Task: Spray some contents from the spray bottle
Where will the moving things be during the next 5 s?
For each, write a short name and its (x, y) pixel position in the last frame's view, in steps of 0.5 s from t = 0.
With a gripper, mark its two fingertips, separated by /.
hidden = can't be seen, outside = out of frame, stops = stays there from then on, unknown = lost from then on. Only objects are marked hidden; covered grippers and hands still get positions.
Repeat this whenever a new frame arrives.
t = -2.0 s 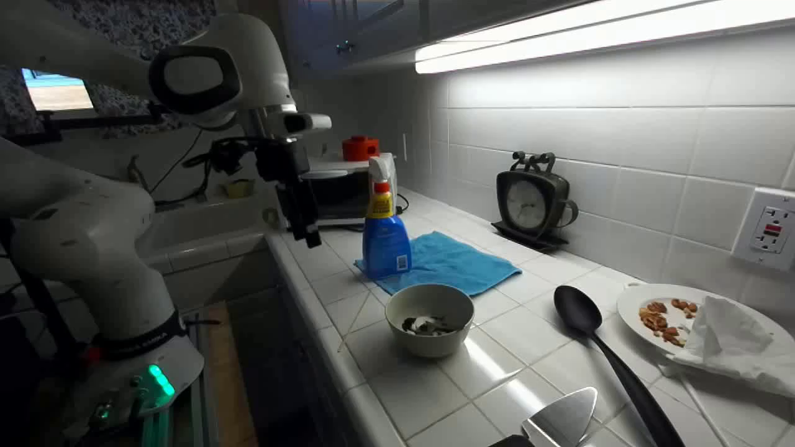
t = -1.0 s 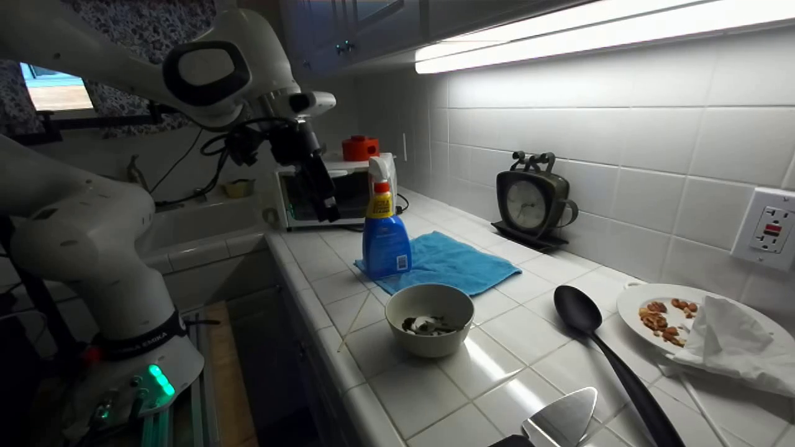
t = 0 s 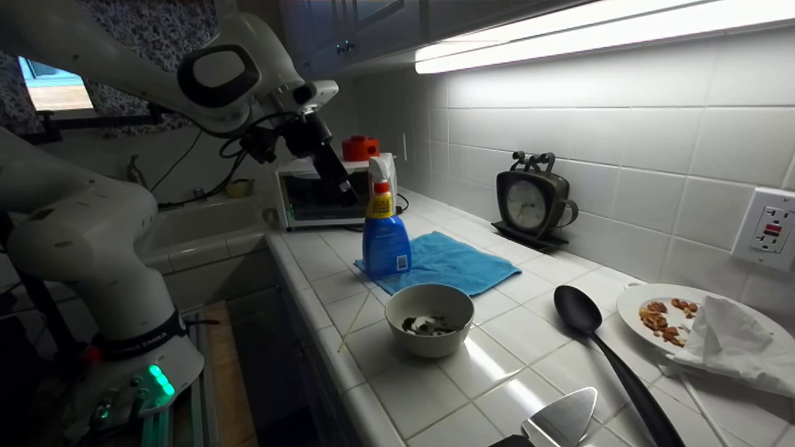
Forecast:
gripper: (354, 202)/(349, 204) (360, 195)/(357, 195) (365, 193)/(362, 192) (368, 190)/(363, 189) (371, 188)/(366, 187) (371, 188)/(367, 187) (371, 190)/(368, 190) (373, 189)/(371, 189) (376, 190)/(375, 189) (378, 193)/(377, 192) (380, 197)/(380, 196)

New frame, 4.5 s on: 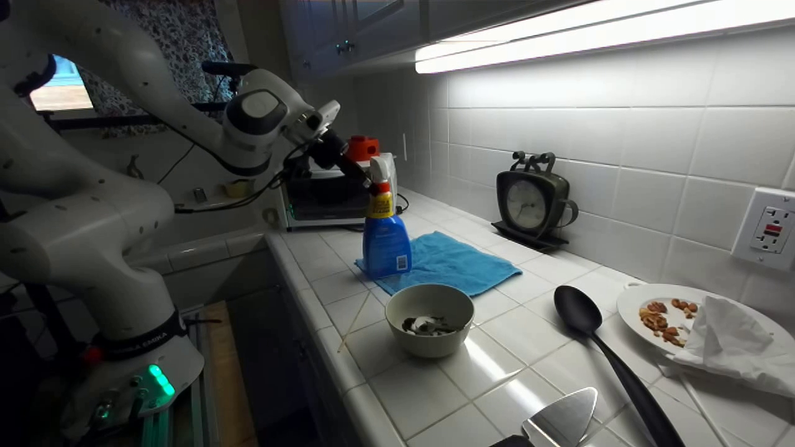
gripper: (378, 193)/(377, 193) (380, 196)/(380, 195) (380, 194)/(380, 193) (379, 190)/(377, 188) (378, 185)/(376, 183) (377, 181)/(376, 180) (375, 175)/(376, 176) (374, 173)/(376, 175) (376, 174)/(377, 175) stops

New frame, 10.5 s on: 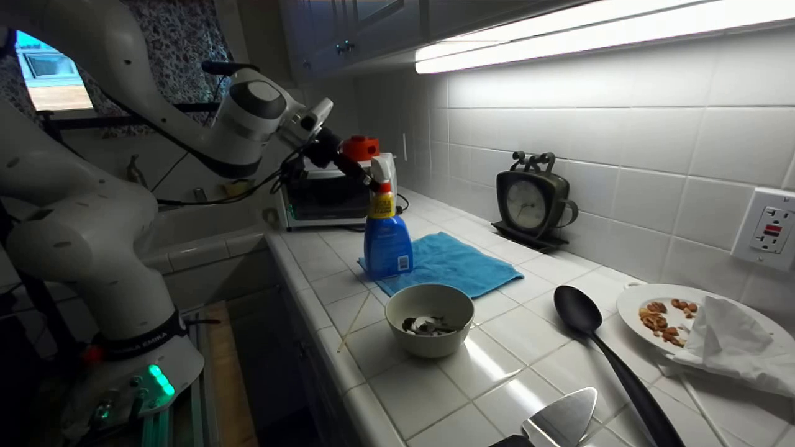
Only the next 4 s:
gripper: (379, 189)/(375, 186) (379, 189)/(376, 186) (379, 186)/(376, 182) (379, 183)/(375, 180) (382, 184)/(379, 182) (380, 183)/(377, 181) (378, 182)/(375, 180) (376, 193)/(369, 189) (350, 204)/(345, 201)

